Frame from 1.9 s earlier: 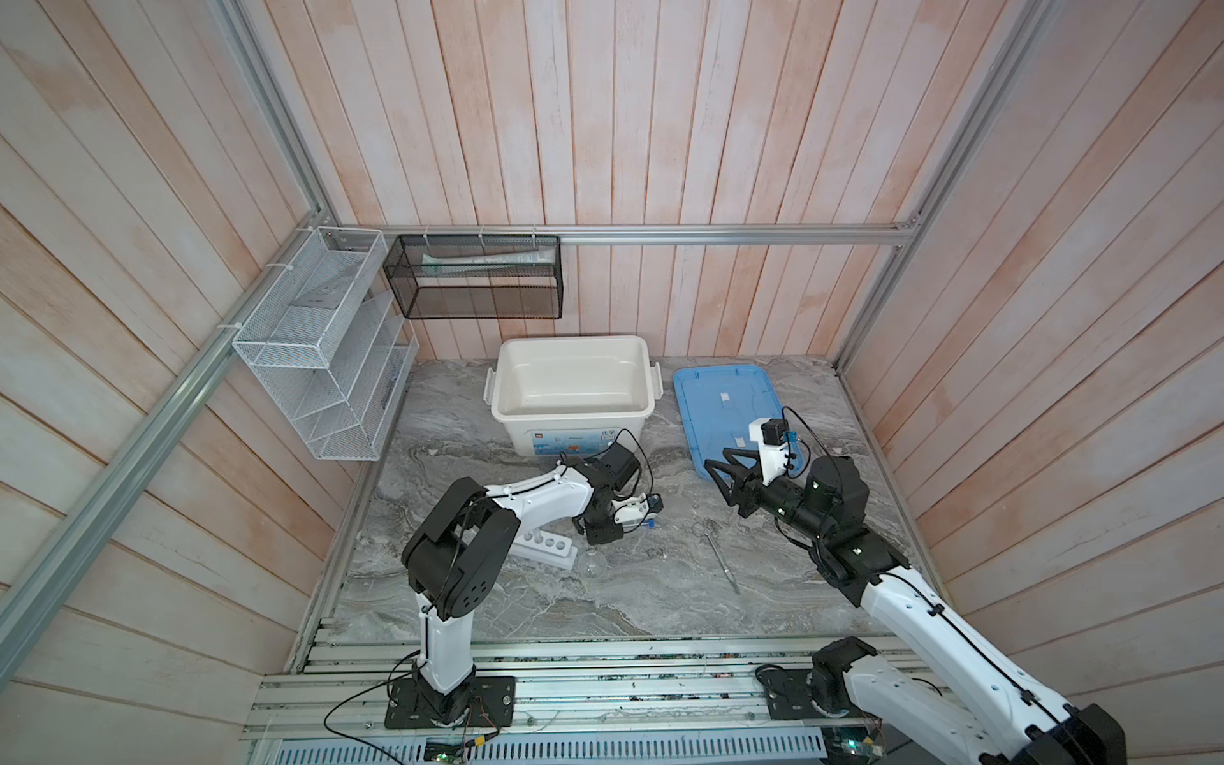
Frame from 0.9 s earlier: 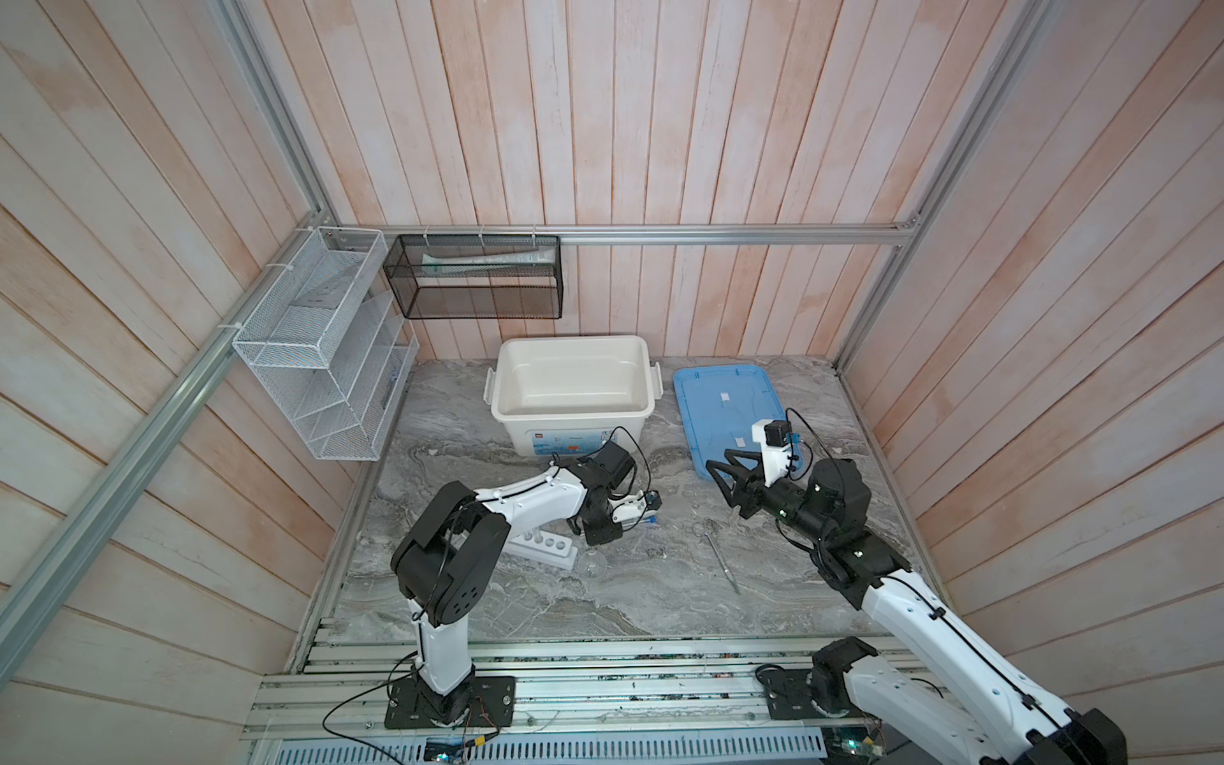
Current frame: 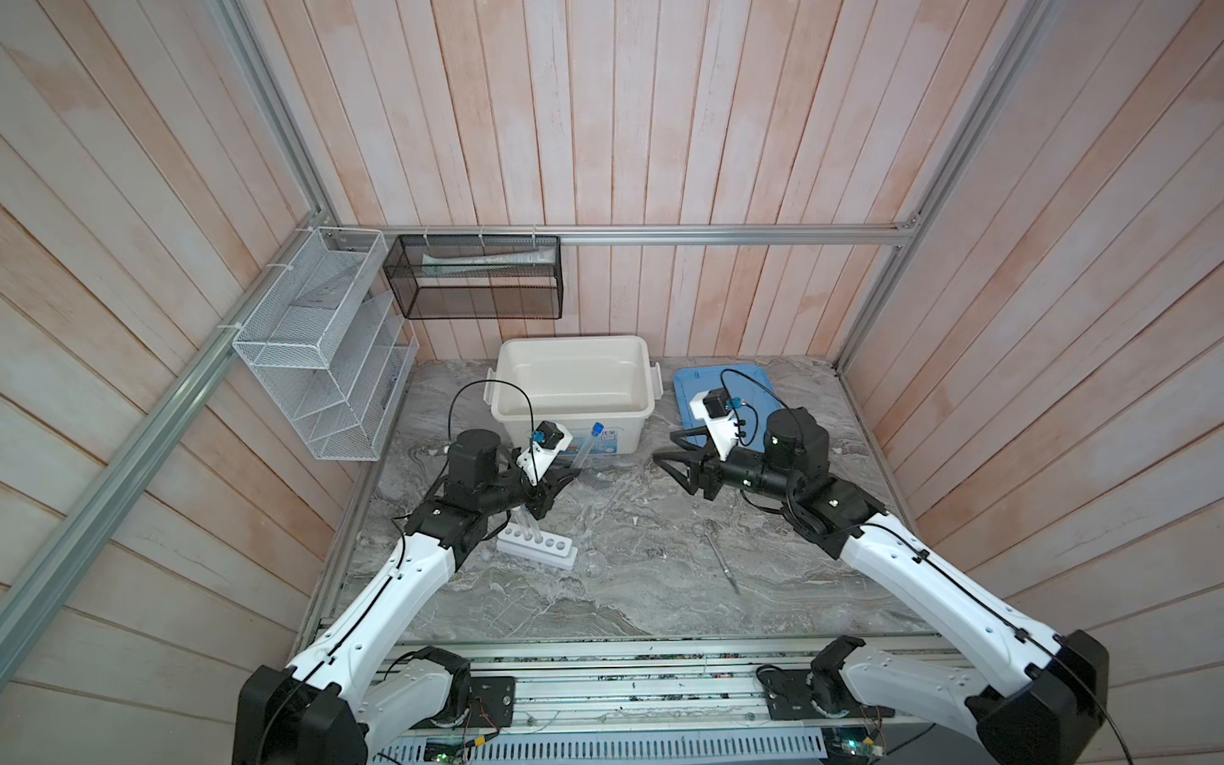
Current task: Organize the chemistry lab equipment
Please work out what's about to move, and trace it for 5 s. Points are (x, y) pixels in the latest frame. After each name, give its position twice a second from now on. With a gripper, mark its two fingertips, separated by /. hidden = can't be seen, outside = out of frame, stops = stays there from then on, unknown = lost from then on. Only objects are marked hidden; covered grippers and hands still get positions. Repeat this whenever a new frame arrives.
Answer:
blue-capped test tube: (585, 449) (595, 455) (595, 459) (596, 460) (600, 464) (602, 465) (581, 479) (554, 498) (547, 505) (547, 511) (545, 522)
robot's left gripper: (574, 466)/(579, 472) (585, 472)/(589, 479) (588, 476)/(592, 483) (589, 477)/(592, 484) (587, 474)/(593, 485) (584, 469)/(591, 482) (487, 411)/(512, 421) (421, 417)/(453, 413) stops
robot's right gripper: (655, 456)/(670, 437) (613, 457)/(624, 437) (601, 457)/(608, 441) (599, 453)/(604, 441) (597, 450)/(600, 442) (598, 447)/(600, 442) (577, 460)/(580, 454) (538, 490)/(541, 484) (537, 487)/(541, 482) (539, 494)/(542, 489) (536, 502)/(540, 497)

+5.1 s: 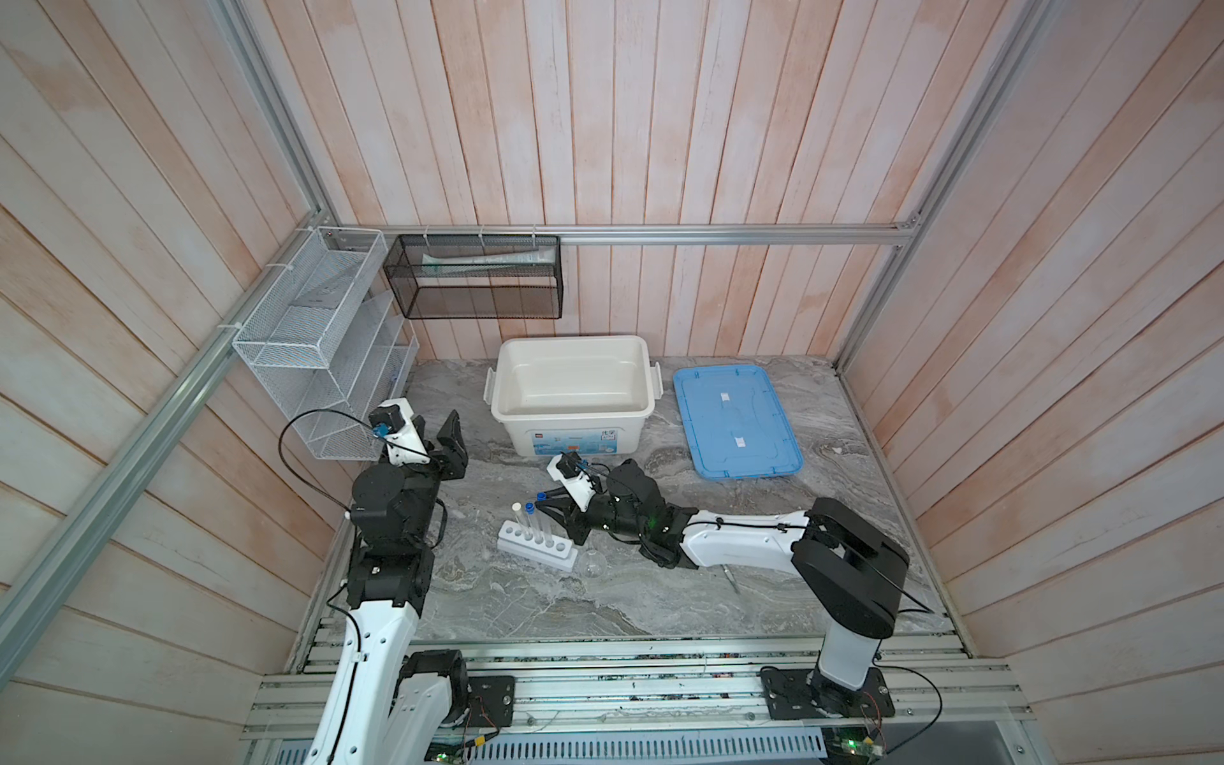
small clear glass beaker: (683, 499) (683, 499) (683, 499) (683, 499) (683, 499) hidden (683, 499) (683, 499) (683, 499) (680, 468) (678, 435)
robot's left gripper: (422, 418)/(455, 413) (422, 418)/(455, 413) (423, 418)/(455, 414) (425, 417)/(457, 414) (427, 416)/(460, 414) (482, 409)/(514, 416) (524, 384)/(553, 394) (500, 386)/(528, 392) (491, 384)/(519, 389) stops
robot's right gripper: (536, 503)/(539, 498) (533, 509)/(537, 503) (535, 512)/(539, 506) (533, 516)/(538, 507) (534, 518)/(542, 504) (584, 459)/(596, 445) (686, 446)/(704, 440) (686, 478)/(705, 473) (675, 483)/(691, 479) (678, 483)/(684, 482) (665, 438)/(667, 437)

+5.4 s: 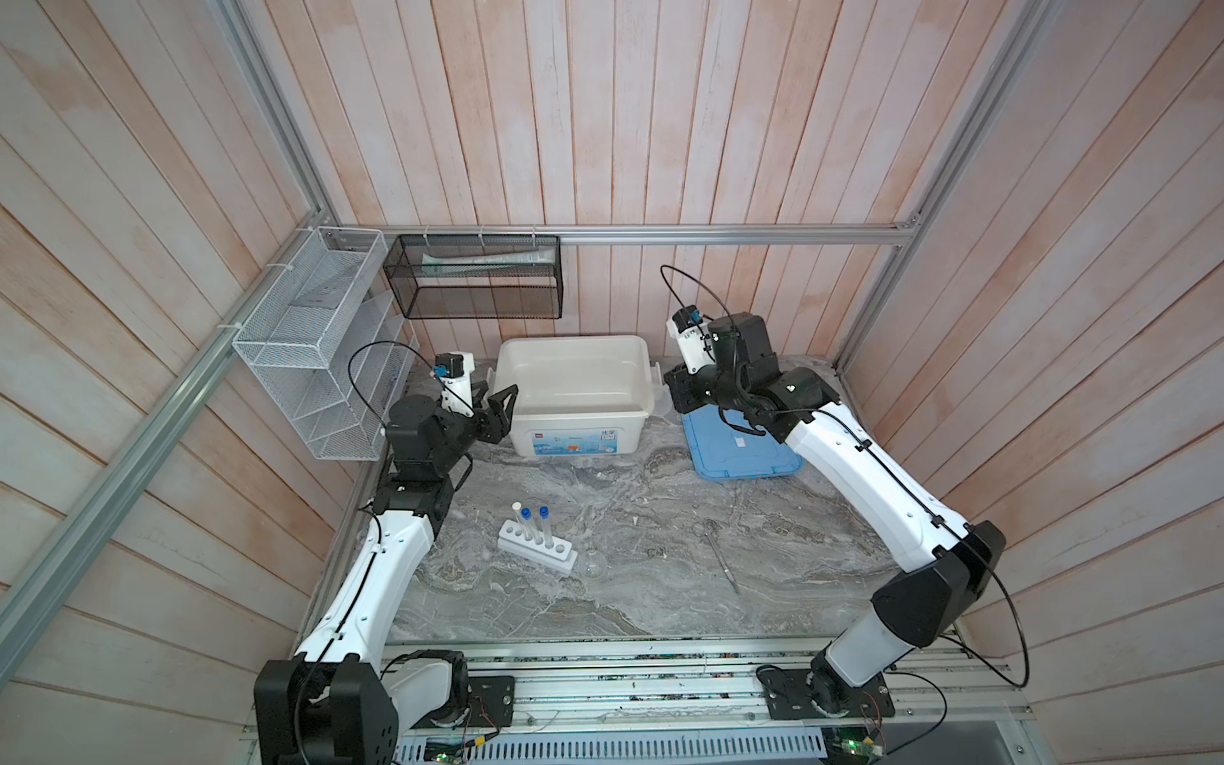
white plastic bin: (574, 394) (574, 394) (574, 395) (574, 397) (577, 401) (583, 413) (591, 423) stops
small clear glass beaker: (675, 405) (633, 384) (614, 397) (614, 413) (621, 423) (633, 441) (650, 449) (610, 415) (610, 425) (615, 431) (618, 433)
robot's right gripper: (665, 378)/(668, 377) (614, 359)/(616, 358) (603, 379)/(605, 378) (602, 401)/(604, 399) (608, 414)/(610, 412) (623, 434)/(624, 432) (639, 439)/(641, 438) (600, 403)/(602, 401) (607, 412)/(609, 410) stops

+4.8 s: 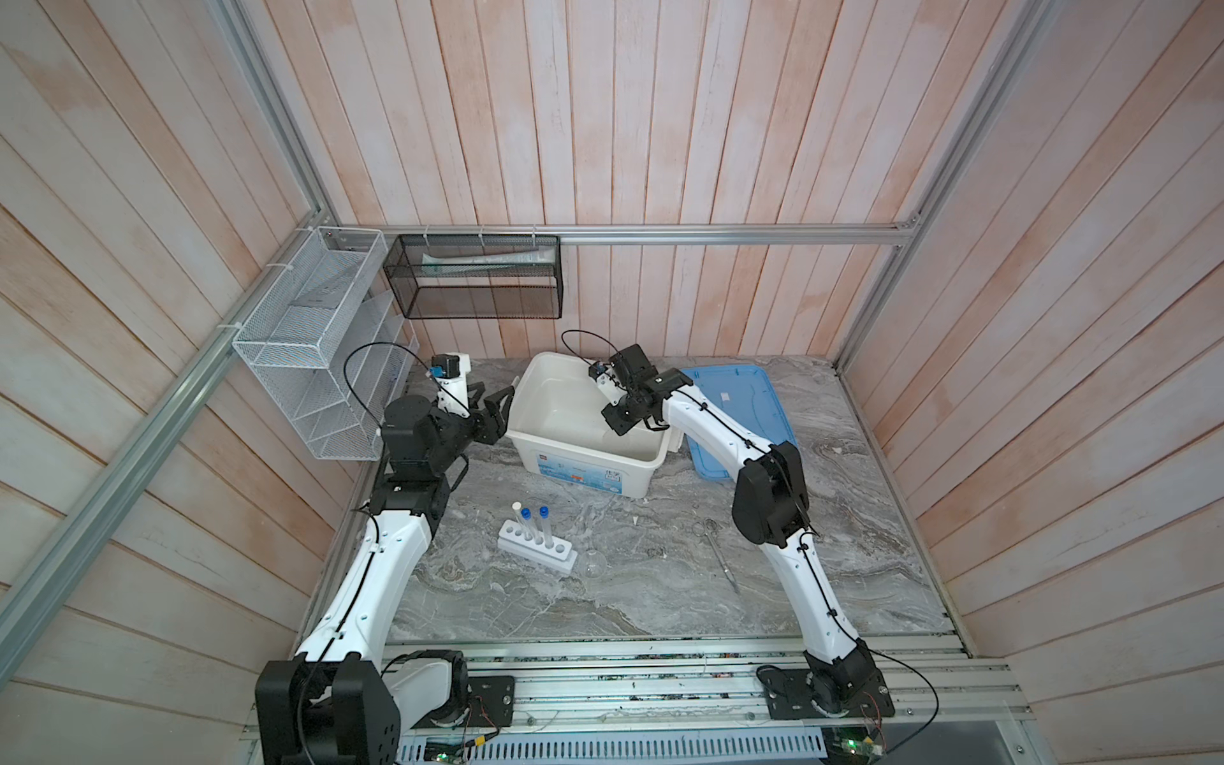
robot's left gripper: (484, 385)/(512, 390) (483, 384)/(511, 389) (483, 384)/(512, 390) (495, 390)/(523, 397) (489, 386)/(517, 394) (490, 387)/(518, 394) (493, 387)/(520, 395) (494, 389)/(521, 397) (507, 401)/(532, 410) stops
robot's right gripper: (609, 420)/(614, 415) (606, 409)/(616, 401) (634, 399)/(646, 390) (602, 517)/(612, 505) (596, 559)/(606, 549) (597, 567)/(604, 560) (603, 562)/(604, 562) (604, 503)/(604, 503) (600, 406)/(600, 406) (605, 420)/(606, 420) (608, 430)/(608, 430)

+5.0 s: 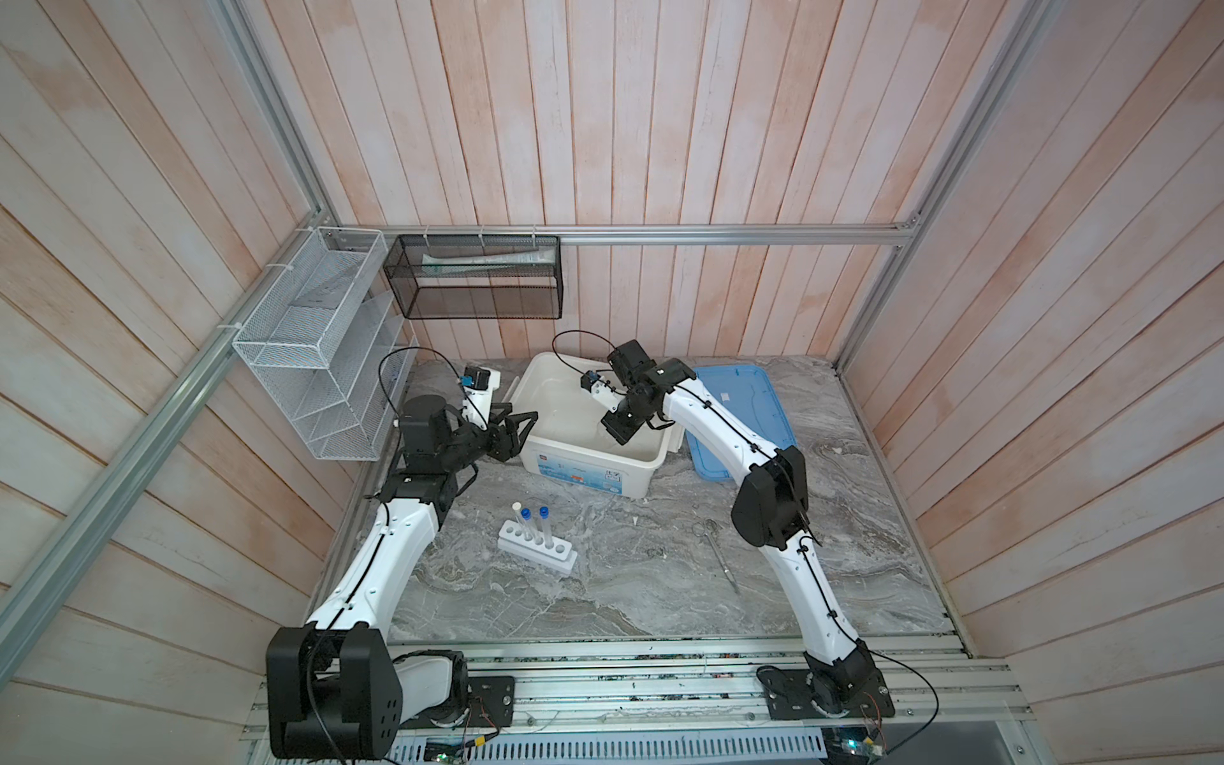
robot's left gripper: (512, 406)/(536, 415) (514, 406)/(538, 416) (513, 406)/(537, 415) (513, 406)/(537, 415) (512, 404)/(536, 414) (512, 398)/(537, 410) (590, 404)/(613, 426) (662, 476)/(679, 504) (677, 515)/(693, 539) (681, 521)/(697, 542) (677, 528)/(695, 544)
robot's right gripper: (608, 431)/(609, 431) (612, 438)/(612, 438) (615, 443)/(616, 443) (614, 445)/(617, 442) (613, 448)/(618, 442) (623, 406)/(632, 397) (703, 474)/(716, 468) (741, 567)/(749, 570) (741, 580)/(744, 581) (735, 580)/(737, 581) (733, 578)/(734, 578)

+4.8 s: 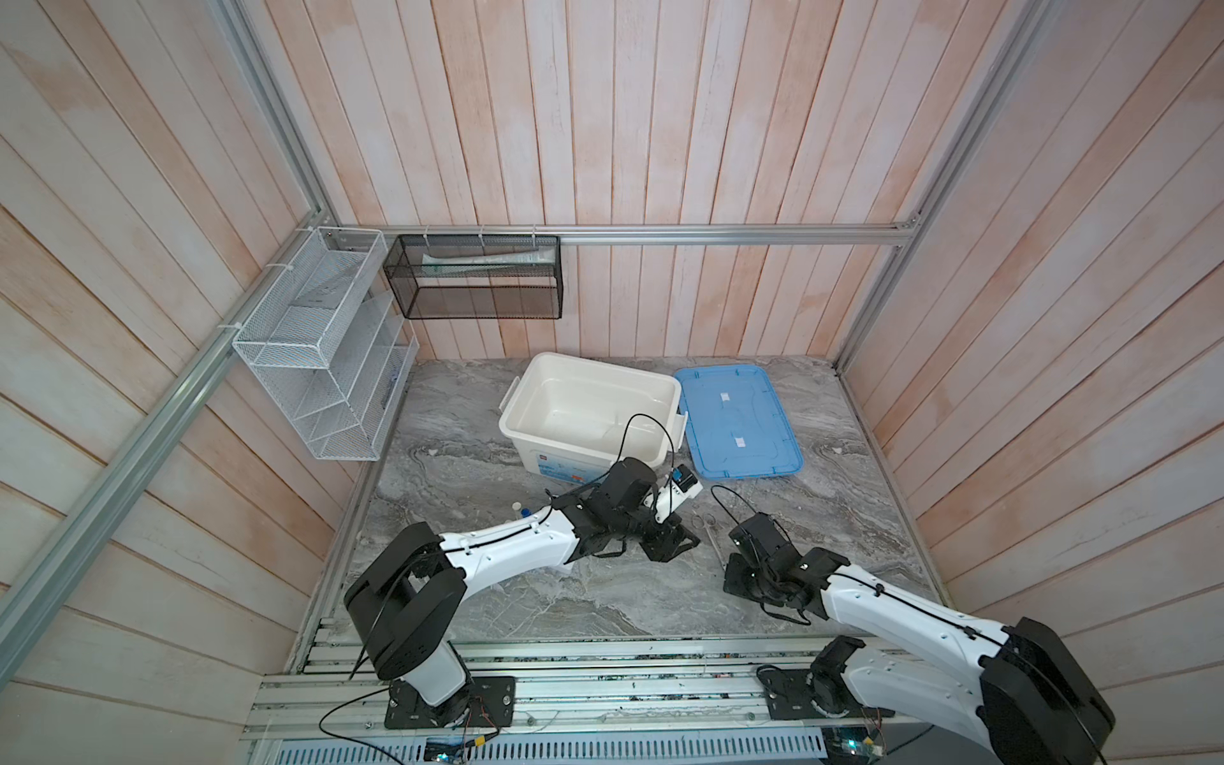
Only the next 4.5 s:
robot's left gripper: (681, 522)/(697, 543) (673, 530)/(694, 542) (679, 519)/(702, 524) (685, 511)/(708, 514) (690, 509)/(712, 511) (688, 516)/(710, 517) (689, 516)/(709, 516) (694, 514)/(711, 513) stops

